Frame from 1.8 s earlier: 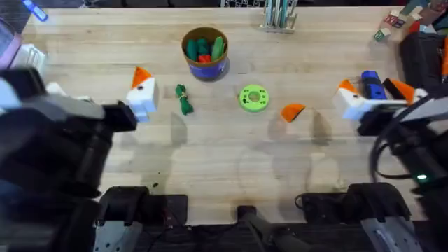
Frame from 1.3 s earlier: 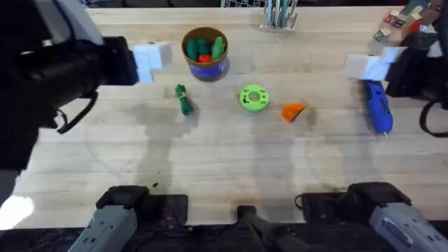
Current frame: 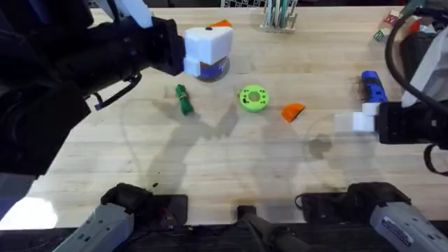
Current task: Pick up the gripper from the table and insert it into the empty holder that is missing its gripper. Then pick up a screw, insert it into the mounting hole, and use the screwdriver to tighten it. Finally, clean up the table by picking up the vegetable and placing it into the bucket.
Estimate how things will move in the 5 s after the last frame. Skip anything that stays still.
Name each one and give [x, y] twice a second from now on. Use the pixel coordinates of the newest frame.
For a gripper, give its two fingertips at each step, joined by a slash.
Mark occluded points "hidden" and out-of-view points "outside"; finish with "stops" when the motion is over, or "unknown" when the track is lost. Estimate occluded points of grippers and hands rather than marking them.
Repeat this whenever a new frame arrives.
orange gripper finger: [293, 112] [293, 112] [293, 112] [293, 112] [293, 112] [293, 112] [293, 112] [293, 112] [293, 111] [285, 106] [243, 81]
left gripper: [210, 35]/[232, 24] [158, 33]/[237, 67] [160, 76]/[228, 106] [168, 86]/[229, 114] [169, 88]/[229, 115] [171, 89]/[230, 117] stops
right gripper: [336, 125]/[345, 125] [336, 125]/[345, 125] [336, 125]/[345, 125] [336, 125]/[345, 125] [336, 125]/[345, 125] [334, 122]/[343, 122] [330, 108]/[340, 110] [317, 91]/[328, 94] [302, 103]/[311, 103] [282, 107]/[288, 106] [241, 80]/[246, 84]

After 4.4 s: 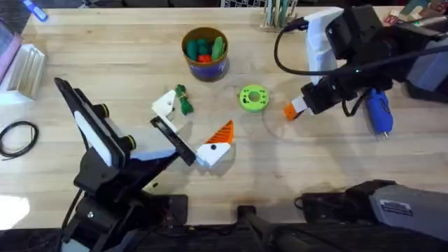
orange gripper finger: [294, 111] [252, 86] [221, 79] [209, 98] [196, 104] [195, 104] [187, 104] [191, 106] [195, 108] [199, 110] [199, 110]
left gripper: [174, 90]/[232, 119] [174, 90]/[232, 119] [178, 91]/[234, 123] [186, 95]/[239, 133] [182, 93]/[237, 128] [184, 94]/[238, 130] [178, 92]/[234, 124] [191, 96]/[237, 129] [204, 100]/[240, 134] [217, 104]/[242, 139] [217, 104]/[242, 139]
right gripper: [290, 112]/[297, 110] [250, 85]/[255, 88] [221, 76]/[226, 82] [211, 94]/[215, 100] [198, 98]/[203, 105] [195, 97]/[200, 104] [182, 98]/[187, 105] [188, 90]/[197, 98] [193, 82]/[206, 90] [199, 74]/[216, 83] [238, 75]/[249, 77]

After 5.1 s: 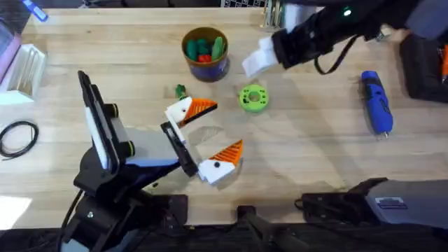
small black screw: [246, 99] hidden hidden hidden [253, 78] hidden hidden hidden hidden hidden [184, 110]
right gripper: [246, 76]/[255, 76] [239, 106]/[246, 102] [244, 102]/[247, 99] [249, 102]/[251, 99] [251, 78]/[254, 76] [208, 88]/[211, 86] [182, 100]/[185, 97] [182, 109]/[185, 106] [182, 114]/[183, 107] [179, 121]/[176, 104] [204, 92]/[212, 76]

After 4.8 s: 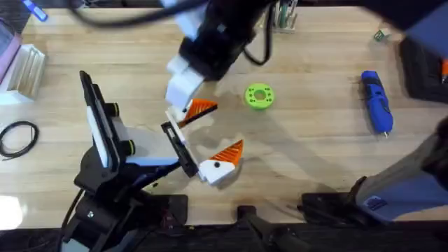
orange gripper finger: [199, 110] [199, 110] [199, 110] [209, 123] stops
small black screw: [184, 110] [184, 110] [184, 110] [193, 124] stops
blue electric screwdriver: [377, 103] [377, 103] [377, 103] [377, 103] [377, 103] [377, 103] [377, 103] [377, 103] [385, 94] [392, 86] [394, 67]
left gripper: [217, 105]/[243, 139] [217, 105]/[243, 139] [217, 105]/[243, 139] [227, 118]/[232, 126] stops
right gripper: [180, 106]/[181, 86] [241, 71]/[258, 62] [275, 122]/[296, 99] [270, 149]/[282, 114] [279, 119]/[303, 94] [343, 69]/[358, 76] [360, 85]/[378, 84] [356, 91]/[380, 88] [368, 80]/[390, 80] [380, 70]/[400, 72] [384, 47]/[405, 52]

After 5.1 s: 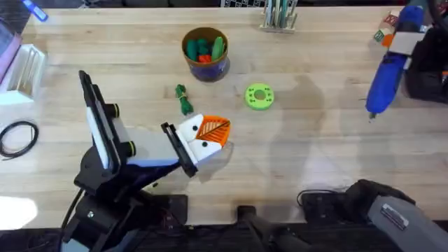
blue electric screwdriver: [394, 62] [337, 36] [239, 43] [197, 50] [189, 54] [187, 56] [186, 56] [191, 47] [209, 33] [289, 52] [311, 69]
right gripper: [384, 41]/[405, 46] [348, 0]/[361, 5] [228, 9]/[246, 0] [179, 31]/[204, 5] [171, 40]/[192, 17] [169, 42]/[189, 20] [168, 43]/[188, 22] [175, 32]/[199, 9] [194, 7]/[217, 1] [272, 43]/[287, 35] [300, 76]/[302, 60]

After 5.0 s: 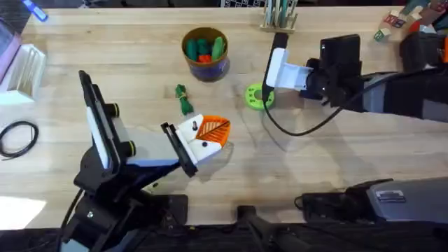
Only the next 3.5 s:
orange gripper finger: [211, 125] [211, 125] [201, 115] [199, 98] [198, 81] hidden hidden hidden
small black screw: [195, 126] [195, 126] [186, 113] hidden hidden hidden hidden hidden
green toy vegetable bundle: [184, 100] [184, 100] [184, 100] [184, 100] [184, 100] [184, 100] [183, 97] [175, 79]
left gripper: [229, 121]/[230, 123] [229, 121]/[230, 123] [221, 109]/[237, 130] [210, 93]/[224, 110] [199, 77]/[212, 91] [186, 87]/[202, 92] [173, 96]/[193, 93] [169, 78]/[182, 76]
right gripper: [300, 76]/[302, 60] [298, 92]/[309, 45] [280, 67]/[301, 34] [281, 54]/[307, 30] [281, 40]/[314, 25] stops

